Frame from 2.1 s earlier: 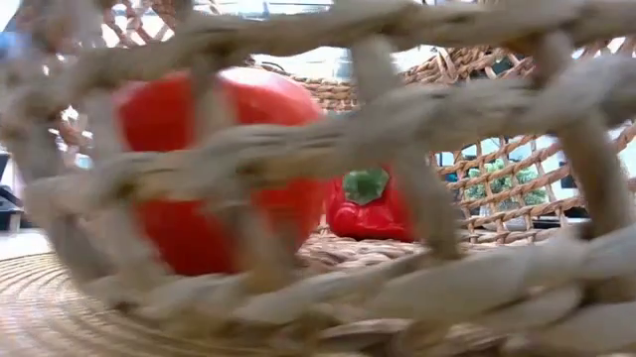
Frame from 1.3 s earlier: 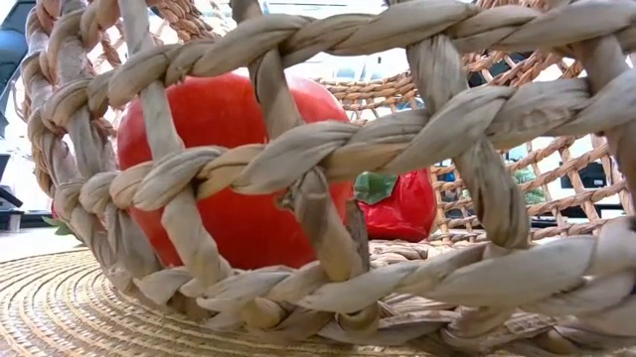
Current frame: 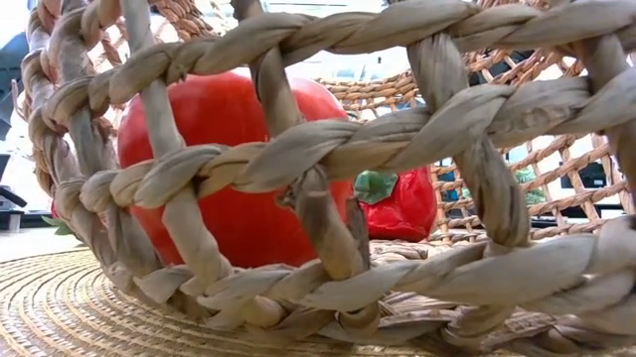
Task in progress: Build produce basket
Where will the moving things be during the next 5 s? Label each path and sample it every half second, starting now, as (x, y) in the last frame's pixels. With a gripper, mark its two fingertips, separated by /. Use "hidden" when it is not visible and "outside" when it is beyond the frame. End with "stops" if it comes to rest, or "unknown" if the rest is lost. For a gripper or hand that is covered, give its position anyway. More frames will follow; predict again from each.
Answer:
pink dragon fruit: hidden hidden hidden hidden hidden hidden (381, 69) (376, 55) (369, 32) (362, 8) (364, 0)

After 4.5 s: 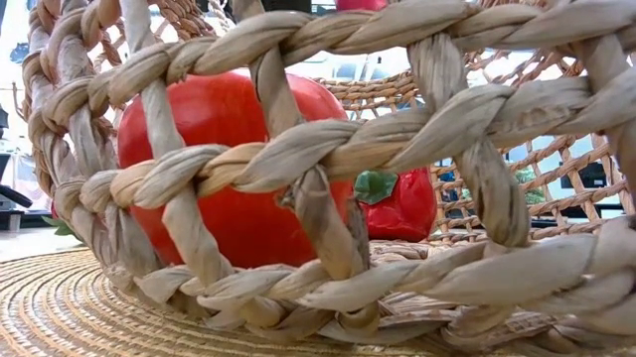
woven wicker basket: (373, 149) (373, 149) (373, 149) (376, 149) (364, 156) (353, 164) stops
red bell pepper: (390, 196) (390, 196) (390, 196) (390, 196) (403, 197) (417, 198) stops
pink dragon fruit: (362, 8) (364, 0) (345, 0) (330, 42) (319, 32) (308, 22) (299, 0) (323, 0) (335, 3) (368, 1) (449, 43)
left gripper: (328, 12)/(390, 8) (326, 5)/(393, 0) (298, 8)/(378, 0) (276, 25)/(383, 15) (262, 18)/(374, 15) (248, 12)/(366, 15) (243, 0)/(358, 0) (280, 12)/(368, 0) (293, 33)/(380, 11) (300, 36)/(415, 14) (285, 31)/(435, 18)

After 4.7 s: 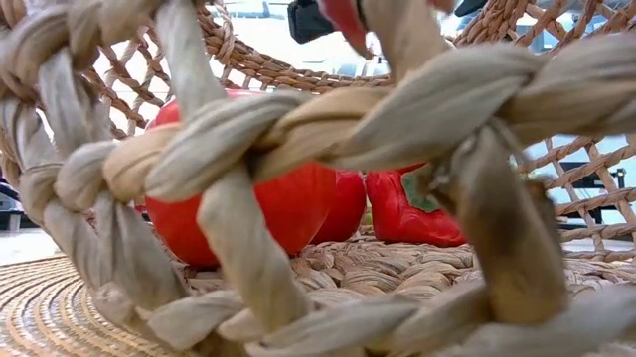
woven wicker basket: (353, 164) (353, 164) (353, 164) (353, 164) (353, 164) (353, 164) (353, 164) (353, 164) (347, 165) (337, 168) (327, 170)
red tomato: (238, 179) (224, 180) (210, 181) (210, 181) (210, 181) (210, 181) (210, 181) (210, 181) (205, 181) (190, 181) (171, 181)
red bell pepper: (417, 198) (416, 199) (414, 199) (414, 199) (414, 199) (414, 199) (414, 199) (414, 199) (411, 199) (403, 198) (393, 198)
round crimson fruit: (319, 198) (319, 198) (319, 198) (319, 198) (319, 198) (319, 198) (319, 198) (319, 198) (314, 198) (304, 197) (291, 195)
pink dragon fruit: (386, 0) (491, 72) (596, 144) (596, 144) (596, 144) (596, 144) (596, 144) (596, 144) (599, 144) (597, 144) (589, 145)
left gripper: (301, 38)/(432, 15) (274, 27)/(437, 20) (246, 16)/(442, 25) (236, 6)/(430, 4) (233, 13)/(427, 0) (234, 16)/(427, 0) (240, 16)/(424, 0) (244, 18)/(419, 0) (248, 17)/(408, 0) (252, 14)/(385, 1) (257, 11)/(355, 4)

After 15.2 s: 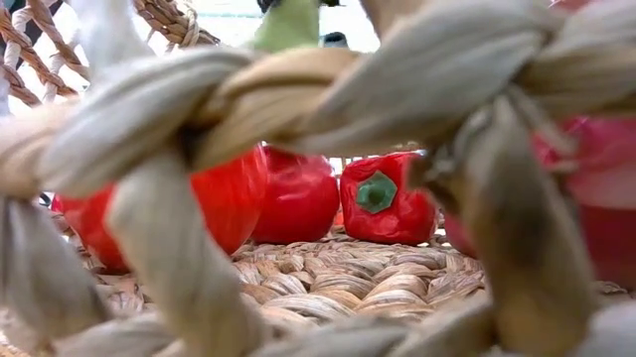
red bell pepper: (389, 198) (374, 199) stops
round crimson fruit: (286, 194) (273, 198) stops
pink dragon fruit: (586, 146) (542, 156) stops
green pear: (286, 71) (346, 162) (329, 159) stops
left gripper: (264, 6)/(335, 43) (204, 10)/(268, 35) outside outside outside outside outside outside outside outside outside

